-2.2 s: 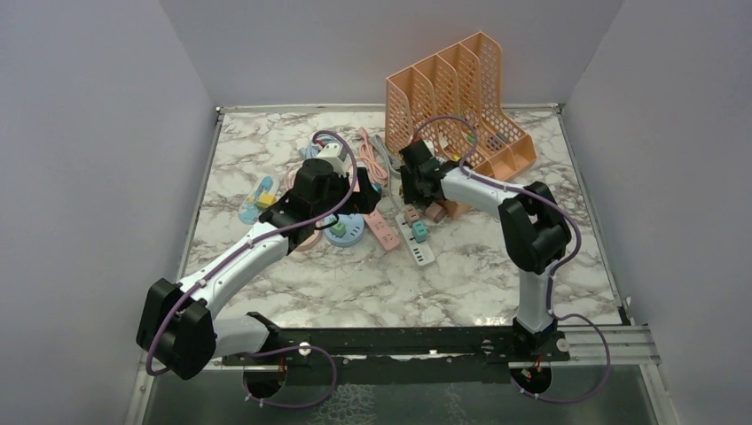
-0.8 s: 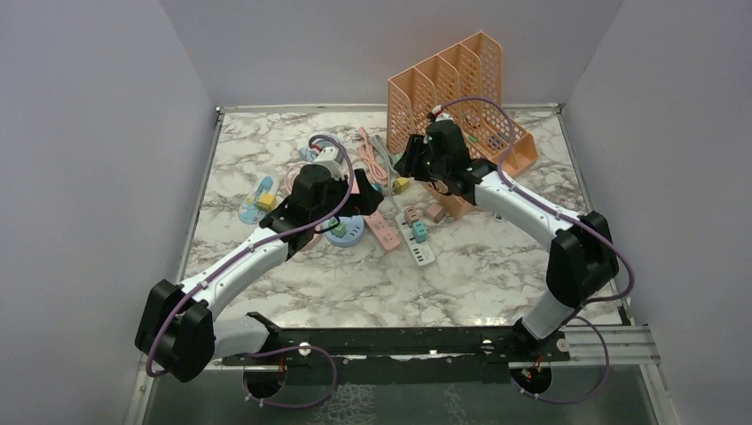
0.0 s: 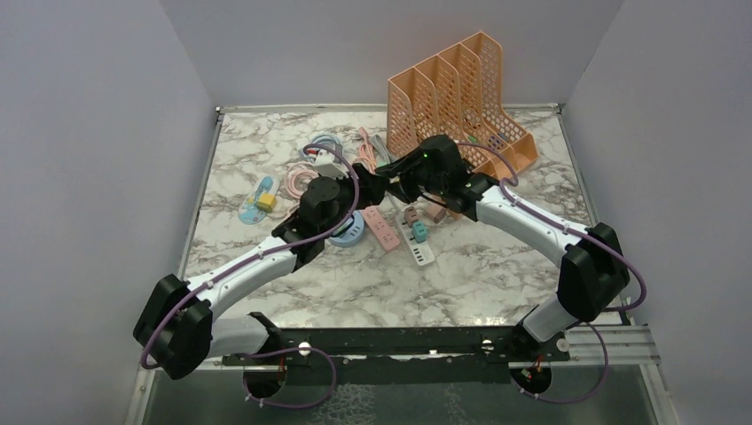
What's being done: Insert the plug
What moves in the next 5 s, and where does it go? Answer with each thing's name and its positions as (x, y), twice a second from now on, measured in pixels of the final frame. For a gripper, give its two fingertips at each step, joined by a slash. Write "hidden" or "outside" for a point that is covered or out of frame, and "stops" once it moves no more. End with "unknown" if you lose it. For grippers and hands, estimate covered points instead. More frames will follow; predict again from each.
green plug: hidden hidden (381, 168) (395, 175) (401, 184) (399, 186) (393, 185) (380, 178) (364, 194) hidden hidden
robot's left gripper: (365, 180)/(385, 177) (375, 177)/(385, 176) (369, 176)/(377, 176) (393, 176)/(398, 180) (395, 187)/(398, 194) (394, 186)/(396, 194) (390, 183)/(396, 198) (335, 167)/(365, 179) (276, 157)/(315, 157) (265, 158)/(306, 158) (265, 160)/(306, 161)
robot's right gripper: (377, 173)/(384, 186) (374, 172)/(381, 189) (383, 170)/(400, 188) (399, 195)/(410, 190) (405, 196)/(408, 187) (401, 196)/(400, 190) (397, 195)/(396, 189) (382, 172)/(387, 168) (370, 206)/(376, 201) (351, 212)/(358, 207) (351, 213)/(357, 207)

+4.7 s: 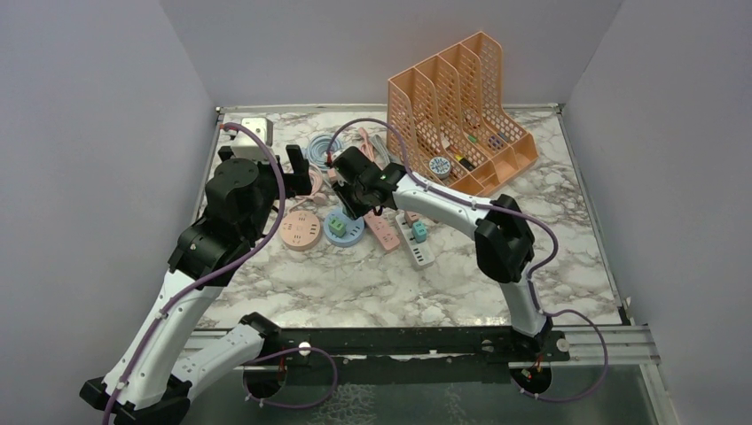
robot's left gripper: (265, 160)/(306, 160) (266, 161)/(306, 161) (267, 163)/(307, 163) (267, 165)/(307, 166) (268, 166)/(308, 166) (274, 169)/(316, 169) (295, 190)/(332, 190) (308, 188)/(343, 187) (311, 189)/(345, 188) stops
robot's right gripper: (351, 213)/(358, 208) (350, 214)/(356, 209) (349, 218)/(355, 212) (351, 222)/(357, 216) (349, 221)/(357, 214) (358, 220)/(374, 210) (417, 198)/(439, 198) (426, 208)/(446, 207) (420, 214)/(440, 205) (422, 218)/(440, 211) (425, 203)/(439, 200)

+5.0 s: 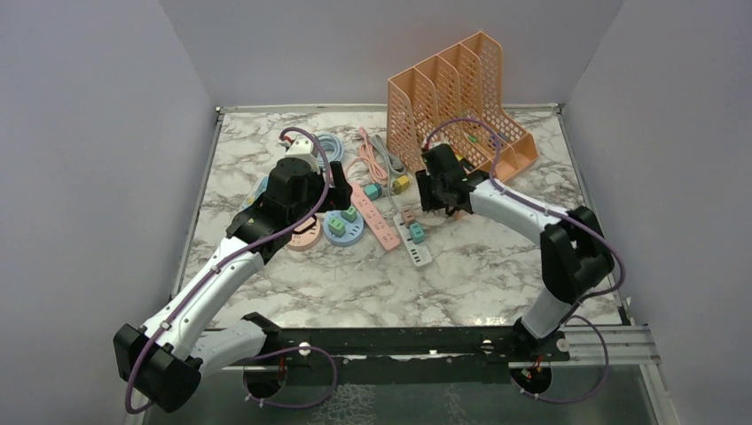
pink plug: hidden hidden hidden hidden (357, 203) (309, 209) (298, 215) (301, 218) (303, 217) (301, 219) (296, 222)
robot's left gripper: (317, 188)/(351, 188) (345, 182)/(374, 181) (370, 192)/(393, 188) (382, 205)/(390, 203) (364, 199)/(372, 199) (299, 196)/(308, 195) (288, 209)/(296, 205) (290, 214)/(297, 208) (296, 210)/(302, 204) (291, 213)/(298, 207) (285, 213)/(294, 212)
robot's right gripper: (425, 203)/(439, 199) (403, 191)/(414, 184) (383, 202)/(388, 189) (378, 213)/(381, 200) (378, 215)/(391, 188) (397, 228)/(414, 205) (397, 231)/(413, 210) stops

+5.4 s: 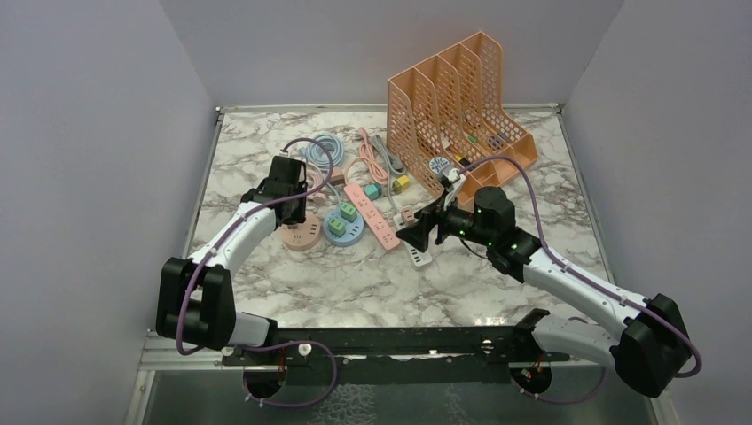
pink plug: (291, 225) (289, 225) (290, 226) hidden hidden hidden hidden hidden hidden (306, 230) (306, 220)
round pink power socket: (302, 231) (302, 231) (302, 233) (306, 233) (310, 234) (315, 238) (318, 239) (318, 238) (318, 236) (317, 231) (316, 219)
robot's left gripper: (289, 214)/(298, 215) (285, 213)/(294, 214) (287, 218)/(296, 219) (290, 219)/(298, 218) (298, 222)/(306, 220) (300, 237)/(309, 234) (303, 232)/(312, 229) (299, 238)/(320, 233) (301, 231)/(313, 228) (303, 228)/(311, 226) (304, 216)/(311, 214)

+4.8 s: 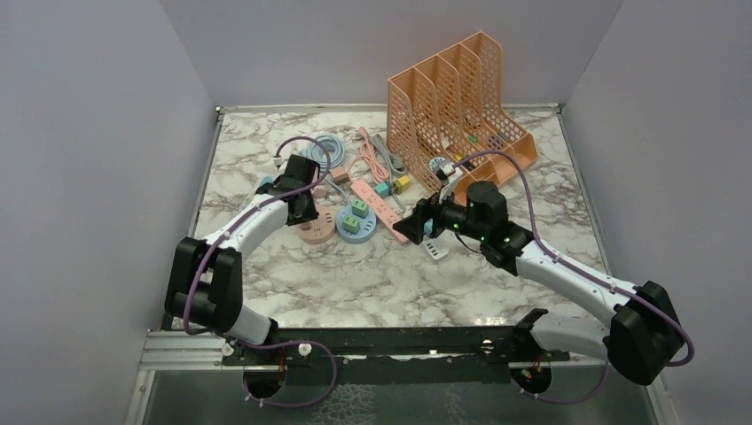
yellow plug: hidden hidden hidden hidden hidden (266, 206) (267, 208) (307, 198) (347, 189) (372, 186) (374, 194)
robot's left gripper: (302, 225)/(310, 223) (302, 213)/(310, 212) (289, 224)/(299, 221) (270, 207)/(294, 201) (252, 205)/(275, 196) (253, 209)/(276, 202) (261, 210)/(275, 205) (307, 174)/(322, 175) (362, 176)/(373, 186) (369, 183)/(378, 195) (369, 190)/(376, 202)
robot's right gripper: (394, 225)/(412, 210) (394, 224)/(413, 210) (394, 224)/(413, 210) (395, 223)/(414, 209) (388, 215)/(408, 203) (386, 214)/(406, 204) (388, 212)/(408, 201) (381, 200)/(400, 194) (381, 194)/(402, 198) (376, 183)/(392, 188) (369, 192)/(377, 196)

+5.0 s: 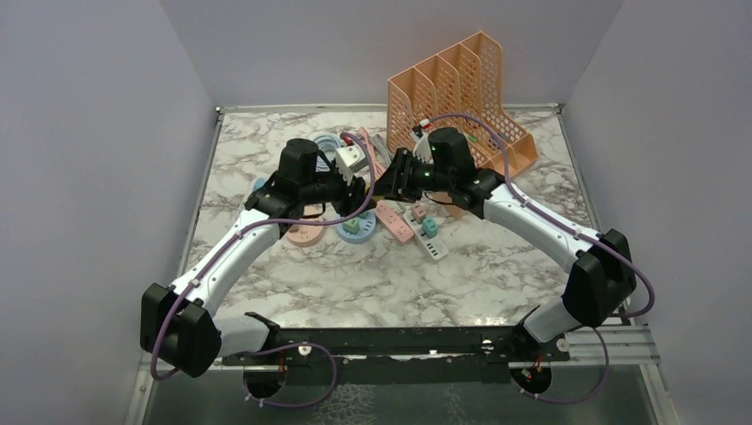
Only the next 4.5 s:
robot's left gripper: (369, 190)/(376, 202) (341, 184)/(366, 200) (310, 181)/(340, 177) (293, 175)/(321, 164) (294, 174)/(321, 165) (292, 173)/(320, 165) (287, 163)/(317, 157) (283, 157)/(317, 152) (275, 144)/(313, 140) (269, 142)/(308, 136)

